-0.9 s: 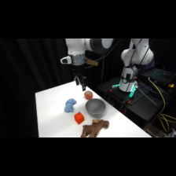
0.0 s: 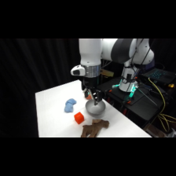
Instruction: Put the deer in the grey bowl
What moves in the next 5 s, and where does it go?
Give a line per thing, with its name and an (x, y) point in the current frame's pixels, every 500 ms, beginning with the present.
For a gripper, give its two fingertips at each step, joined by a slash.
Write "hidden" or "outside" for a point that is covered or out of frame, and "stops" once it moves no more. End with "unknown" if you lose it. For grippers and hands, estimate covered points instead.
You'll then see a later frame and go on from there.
brown plush deer: (94, 129) (94, 129) (94, 129) (95, 129) (95, 130) (93, 123) (90, 111) (87, 99) (91, 97) (94, 99) (95, 102)
gripper: (87, 97)/(96, 104) (91, 110)/(101, 119) (95, 119)/(105, 128) (97, 125)/(106, 133) (99, 129)/(101, 131) (98, 125)/(100, 127) (92, 111)/(94, 113) (90, 95)/(92, 96) (95, 92)/(96, 93) (99, 95)/(100, 96) (100, 98)/(102, 100)

